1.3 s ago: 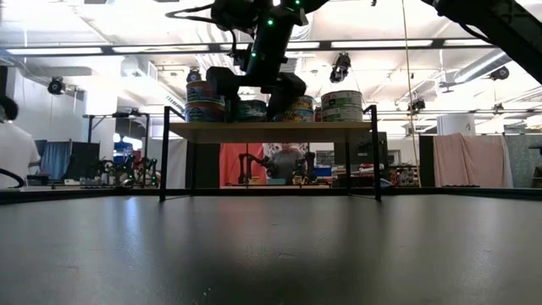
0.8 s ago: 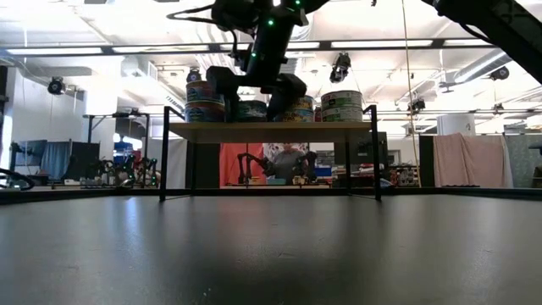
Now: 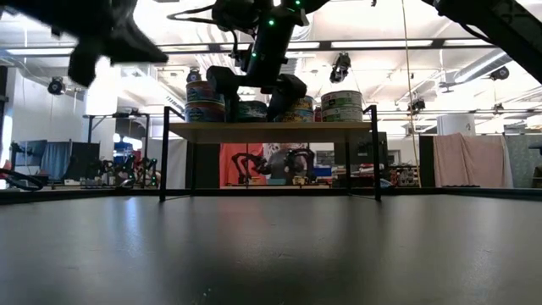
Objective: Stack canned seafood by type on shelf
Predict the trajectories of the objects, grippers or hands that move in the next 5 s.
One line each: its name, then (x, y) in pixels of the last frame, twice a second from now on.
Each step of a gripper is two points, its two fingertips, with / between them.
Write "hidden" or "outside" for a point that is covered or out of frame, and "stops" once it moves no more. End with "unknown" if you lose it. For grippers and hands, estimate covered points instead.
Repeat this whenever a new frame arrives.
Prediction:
left gripper: (85, 86)/(168, 59) (116, 108)/(188, 77) (147, 130)/(208, 96) (174, 148)/(225, 110) (184, 145)/(226, 109) (195, 143)/(228, 109) stops

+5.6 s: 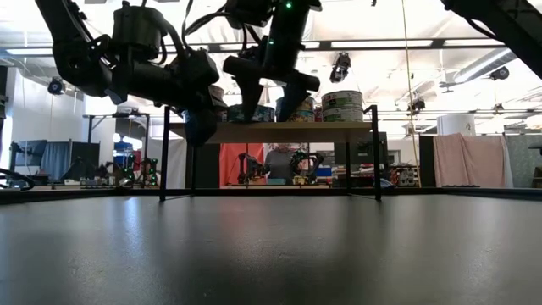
left gripper: (196, 146)/(228, 109) (196, 133)/(228, 91) (175, 91)/(203, 64) (149, 64)/(181, 56) (170, 54)/(184, 50) (164, 67)/(173, 63) (104, 71)/(127, 58) outside outside outside outside
right gripper: (247, 121)/(280, 121) (236, 116)/(270, 121) (229, 111)/(243, 110) (233, 116)/(244, 114) (230, 93)/(242, 94) (262, 54)/(270, 56) outside outside outside outside outside

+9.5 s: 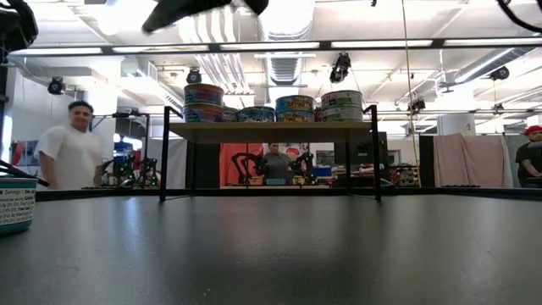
teal skipjack tuna can: (8, 205) (8, 205) (8, 205) (8, 205) (15, 206) (141, 205) (316, 202) (318, 202) (320, 202) (337, 199) (350, 200)
left gripper: outside outside outside outside outside outside (166, 173)/(173, 167) (229, 169)/(235, 163) (268, 213)/(273, 207) (232, 218)/(240, 213) (237, 218)/(246, 213)
right gripper: (142, 29)/(149, 33) outside outside outside (214, 31)/(222, 37) (273, 61)/(283, 66) outside (366, 208)/(445, 191) (323, 214)/(373, 184) (413, 141)/(420, 138) (423, 166)/(424, 148)

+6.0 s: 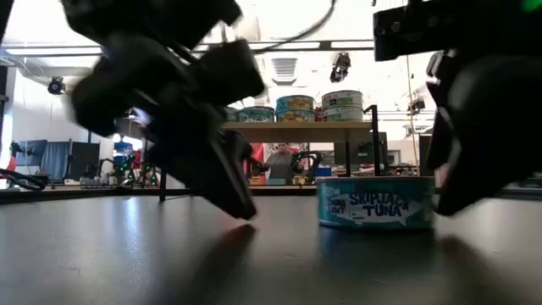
teal skipjack tuna can: (376, 202) (316, 201) (316, 201) (316, 201) (316, 201) (316, 201) (316, 201) (316, 201) (312, 201) (311, 196) (310, 191)
left gripper: (247, 219)/(256, 213) (150, 214)/(160, 211) (123, 215)/(134, 211) (105, 215)/(116, 212) (100, 216)/(111, 212) (144, 215)/(152, 210) (192, 215)/(199, 210) (229, 215)/(236, 207) (263, 208)/(268, 202) stops
right gripper: (442, 214)/(431, 169) (468, 191)/(445, 149) (419, 215)/(406, 195) (409, 217)/(403, 203) (460, 186)/(451, 154) (471, 216)/(488, 209) (400, 234)/(430, 226) (357, 229)/(402, 222) (316, 226)/(368, 219) (327, 216)/(358, 211) (341, 208)/(355, 204)

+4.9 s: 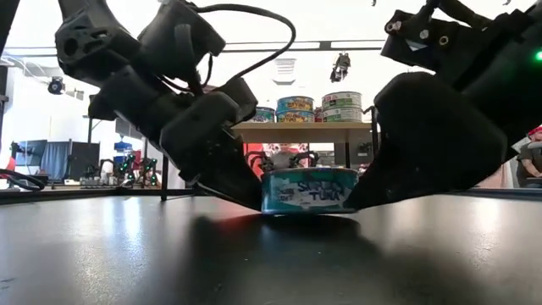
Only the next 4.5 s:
teal skipjack tuna can: (310, 191) (311, 195) (313, 199) (309, 201) (295, 199) (279, 199) (268, 202) (274, 202) (267, 183) (259, 86)
left gripper: (263, 211)/(268, 205) (265, 210)/(270, 204) (266, 209)/(272, 204) (264, 208)/(269, 203) (253, 197)/(258, 190) (235, 191)/(239, 183) (213, 210)/(218, 204) (226, 208)/(231, 202) (210, 194)/(215, 188) (168, 105)/(172, 99)
right gripper: (346, 207)/(356, 203) (325, 213)/(354, 207) (305, 220)/(352, 210) (286, 224)/(347, 212) (268, 224)/(330, 210) (250, 223)/(306, 209) (234, 222)/(293, 210) (237, 223)/(295, 210) (230, 201)/(293, 193) (228, 91)/(295, 105)

